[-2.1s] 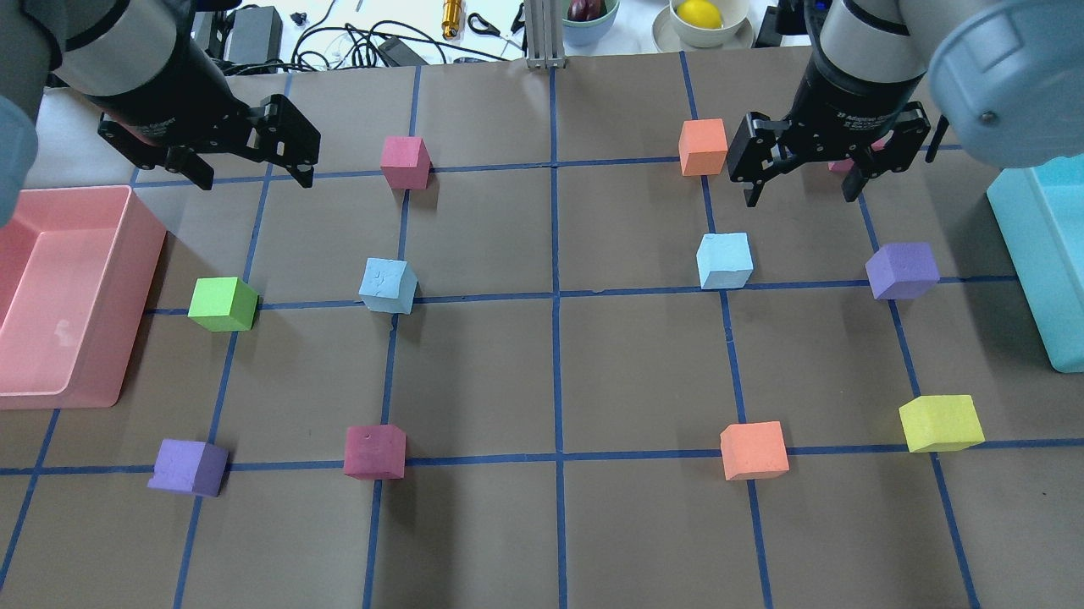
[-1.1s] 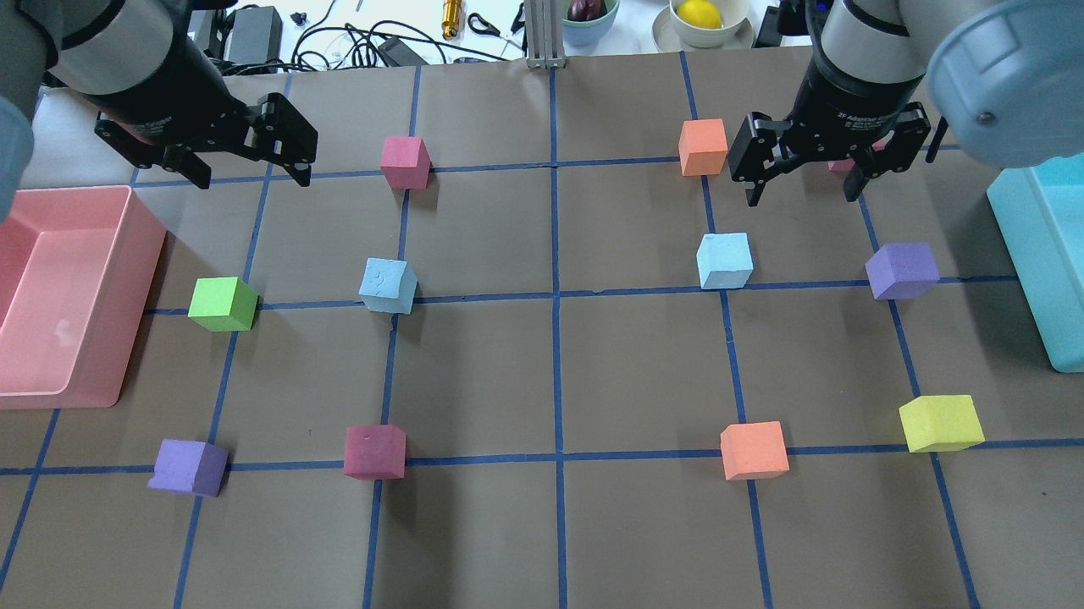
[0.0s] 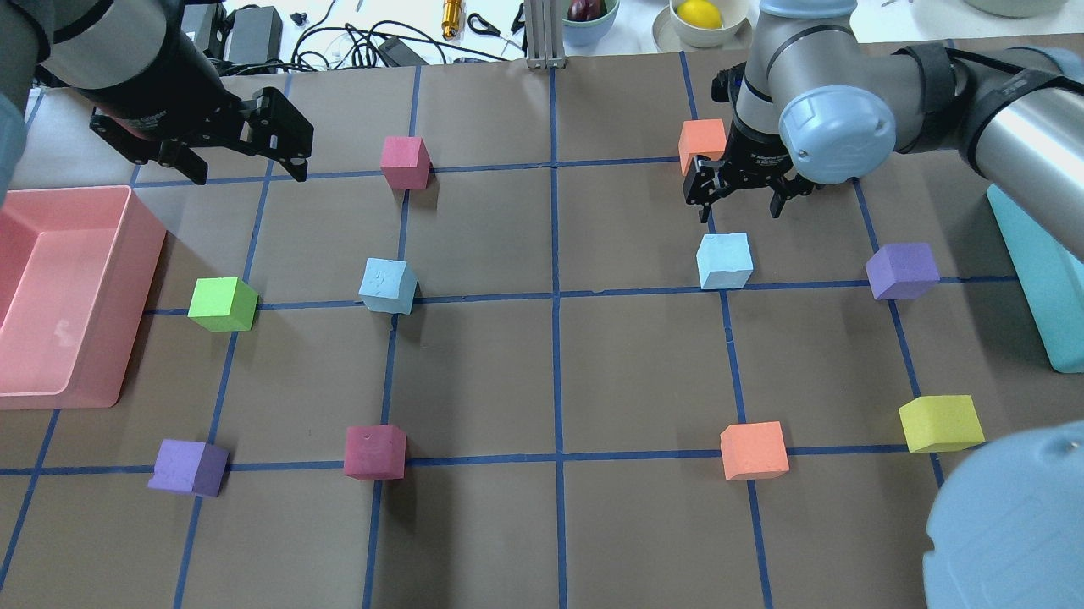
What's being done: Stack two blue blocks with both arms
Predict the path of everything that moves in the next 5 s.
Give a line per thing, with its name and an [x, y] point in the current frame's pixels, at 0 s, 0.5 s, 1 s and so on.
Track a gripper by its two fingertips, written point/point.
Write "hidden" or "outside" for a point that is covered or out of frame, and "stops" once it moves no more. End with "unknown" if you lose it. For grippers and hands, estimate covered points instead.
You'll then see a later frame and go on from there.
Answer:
light blue block: [725, 261] [725, 261] [725, 261] [722, 252] [715, 233] [708, 215] [651, 201] [579, 199] [560, 214] stops
robot's left gripper: [210, 178]/[302, 173] [212, 180]/[303, 175] [212, 180]/[303, 176] [212, 181]/[303, 176] [211, 180]/[302, 175] [210, 180]/[301, 176] [234, 201]/[319, 195] [293, 238]/[363, 233] [322, 260]/[386, 255] [343, 261]/[403, 259] [358, 279]/[415, 278]
robot's right gripper: [707, 216]/[772, 212] [697, 244]/[758, 240] [696, 261]/[756, 258] [695, 261]/[754, 257] [703, 261]/[742, 259] [699, 227]/[736, 225] [640, 193]/[676, 194] [561, 198]/[596, 200] [544, 213]/[578, 215] [545, 221]/[579, 223] [534, 212]/[590, 217]

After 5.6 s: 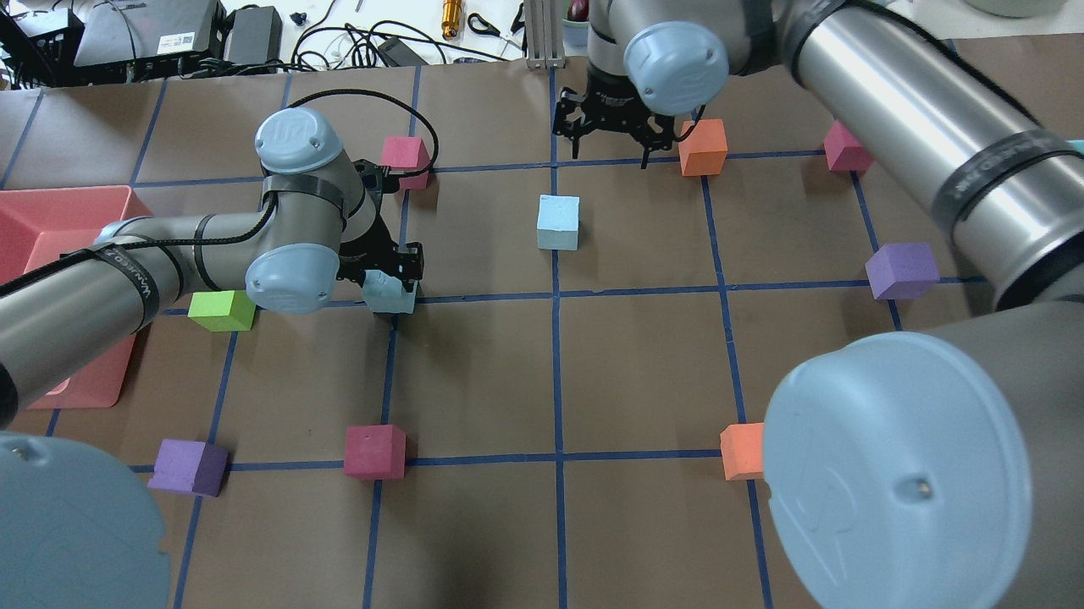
light blue block: [388, 286] [411, 237] [480, 199] [542, 195] [553, 196] stops
robot's left gripper: [368, 285]/[412, 284] [388, 236]/[422, 233] [469, 191]/[502, 184] [526, 193]/[557, 188] [536, 192]/[566, 187] [538, 199]/[568, 195] [526, 193]/[583, 184] [455, 163]/[521, 158] [278, 156]/[354, 156] [226, 181]/[313, 181] [195, 171]/[288, 174]
robot's right gripper: [585, 151]/[648, 161] [678, 123]/[752, 132] [717, 145]/[797, 151] [728, 157]/[814, 164] [741, 191]/[830, 189] [746, 209]/[835, 205] [751, 214]/[840, 208] stops

